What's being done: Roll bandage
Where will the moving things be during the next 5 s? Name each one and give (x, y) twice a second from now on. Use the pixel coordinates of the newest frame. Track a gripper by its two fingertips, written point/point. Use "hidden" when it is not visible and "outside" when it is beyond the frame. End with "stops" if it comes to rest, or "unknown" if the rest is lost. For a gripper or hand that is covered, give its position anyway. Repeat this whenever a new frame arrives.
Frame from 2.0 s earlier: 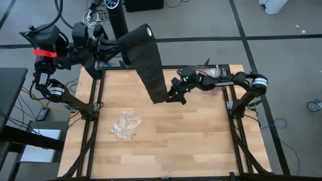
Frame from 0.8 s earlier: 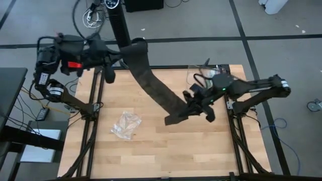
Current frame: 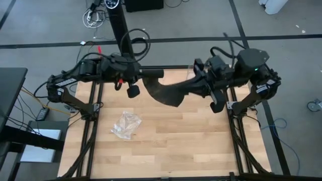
black bandage roll: (162, 89) (177, 73) (182, 61) (185, 52) (185, 53) (186, 55) (171, 62) (163, 67) (147, 73) (139, 67) (135, 66)
robot's left gripper: (145, 75)/(145, 76) (152, 81)/(152, 82) (161, 92)/(161, 92) (165, 101)/(165, 101) (170, 104)/(170, 104) (175, 106)/(175, 106) (170, 102)/(170, 102) (165, 95)/(165, 95) (139, 79)/(139, 79) (118, 60)/(118, 61) (102, 47)/(102, 47)
robot's right gripper: (179, 88)/(179, 88) (186, 57)/(186, 57) (201, 22)/(201, 22) (191, 12)/(191, 12) (194, 8)/(194, 8) (186, 17)/(186, 17) (161, 32)/(161, 32) (153, 49)/(153, 49) (149, 67)/(149, 67) (150, 86)/(150, 86) (152, 97)/(152, 96)

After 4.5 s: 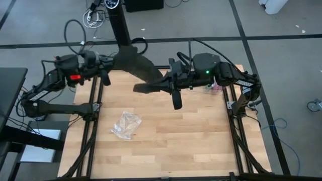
black bandage roll: (139, 67) (135, 66) (131, 65) (124, 62) (107, 50) (110, 36) (122, 37) (126, 41) (126, 41) (124, 39) (121, 38)
robot's left gripper: (118, 60)/(118, 61) (102, 47)/(102, 47) (98, 45)/(98, 45) (93, 39)/(94, 39) (91, 35)/(91, 35) (92, 27)/(92, 27) (101, 27)/(101, 27) (101, 27)/(101, 28) (97, 27)/(97, 28) stops
robot's right gripper: (150, 86)/(150, 86) (152, 97)/(152, 96) (156, 103)/(155, 97) (163, 106)/(163, 96) (156, 99)/(157, 89) (142, 95)/(143, 87) (143, 89)/(150, 80) (146, 86)/(153, 79) (148, 92)/(154, 84) (147, 93)/(152, 85) (143, 101)/(146, 94)

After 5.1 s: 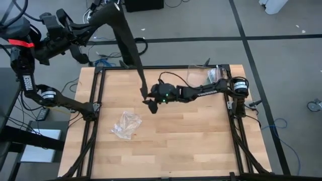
black bandage roll: (121, 37) (120, 37) (120, 37) (127, 49) (138, 65) (156, 77) (170, 61) (172, 55) (173, 57) (173, 62) (174, 67)
robot's left gripper: (97, 25)/(97, 25) (97, 25)/(97, 26) (97, 25)/(97, 25) (98, 26)/(98, 27) (111, 36)/(111, 36) (139, 59)/(139, 59) (155, 81)/(155, 81) (162, 91)/(162, 91) (167, 102)/(168, 102) (169, 103)/(169, 103) (164, 96)/(164, 96)
robot's right gripper: (142, 102)/(145, 96) (143, 95)/(144, 93) (143, 89)/(148, 84) (141, 96)/(141, 95) (150, 108)/(150, 108) (166, 79)/(166, 79) (173, 43)/(173, 43) (173, 27)/(173, 27) (176, 13)/(176, 13) (169, 13)/(169, 13) (160, 30)/(163, 28)

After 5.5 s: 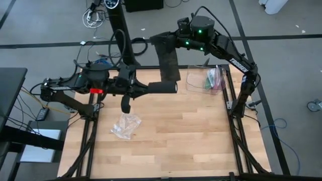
black bandage roll: (166, 65) (164, 77) (163, 88) (158, 95) (148, 99) (136, 78) (126, 58) (117, 57) (108, 57) (104, 58) (116, 70)
robot's left gripper: (153, 90)/(152, 90) (151, 94)/(151, 95) (145, 97)/(145, 98) (141, 101)/(141, 102) (131, 93)/(131, 93) (115, 70)/(115, 71) (109, 53)/(109, 53) (95, 48)/(95, 49) (88, 50)/(88, 50) (83, 48)/(83, 48) (91, 50)/(91, 51)
robot's right gripper: (157, 37)/(162, 35) (163, 57)/(169, 58) (169, 65)/(176, 67) (169, 66)/(175, 71) (168, 63)/(170, 61) (162, 91)/(161, 81) (146, 99)/(150, 87) (139, 97)/(147, 87) (133, 97)/(140, 89) (131, 102)/(131, 101) (135, 98)/(135, 98)

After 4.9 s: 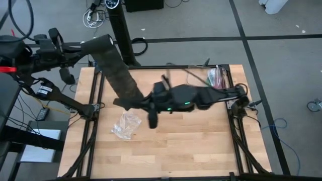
black bandage roll: (113, 69) (127, 72) (148, 68) (166, 53) (174, 57) (175, 59) (175, 63) (172, 67) (169, 66) (168, 86) (155, 67)
robot's left gripper: (90, 50)/(90, 51) (106, 60)/(106, 60) (131, 73)/(132, 73) (154, 84)/(154, 84) (164, 96)/(164, 96) (166, 95)/(166, 96) (164, 87)/(164, 88) (162, 87)/(162, 88) (158, 85)/(158, 86) (152, 81)/(152, 82) (134, 65)/(134, 65)
robot's right gripper: (132, 103)/(132, 102) (146, 79)/(146, 79) (157, 51)/(157, 51) (168, 27)/(168, 27) (168, 20)/(168, 20) (167, 19)/(167, 19) (162, 34)/(162, 34) (157, 44)/(161, 41) (157, 46)/(161, 45) (159, 48)/(163, 44) (175, 67)/(176, 59)

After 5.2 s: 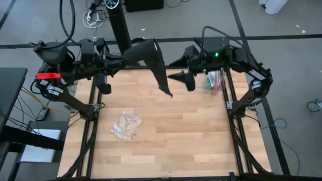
black bandage roll: (150, 60) (147, 57) (144, 60) (140, 63) (145, 71) (154, 77) (159, 79) (162, 80) (164, 81) (166, 86) (167, 88)
robot's left gripper: (130, 59)/(130, 59) (129, 57)/(129, 58) (121, 54)/(121, 55) (113, 42)/(113, 42) (127, 55)/(127, 55) (140, 74)/(141, 74) (150, 87)/(150, 88) (154, 92)/(154, 92) (155, 93)/(155, 93) stops
robot's right gripper: (168, 76)/(169, 66) (160, 81)/(165, 68) (153, 72)/(154, 71) (152, 89)/(152, 89) (153, 95)/(153, 95) (156, 78)/(156, 78) (155, 66)/(155, 66) (157, 59)/(159, 57) (157, 62)/(162, 59) (160, 71)/(166, 69) (161, 73)/(167, 72)

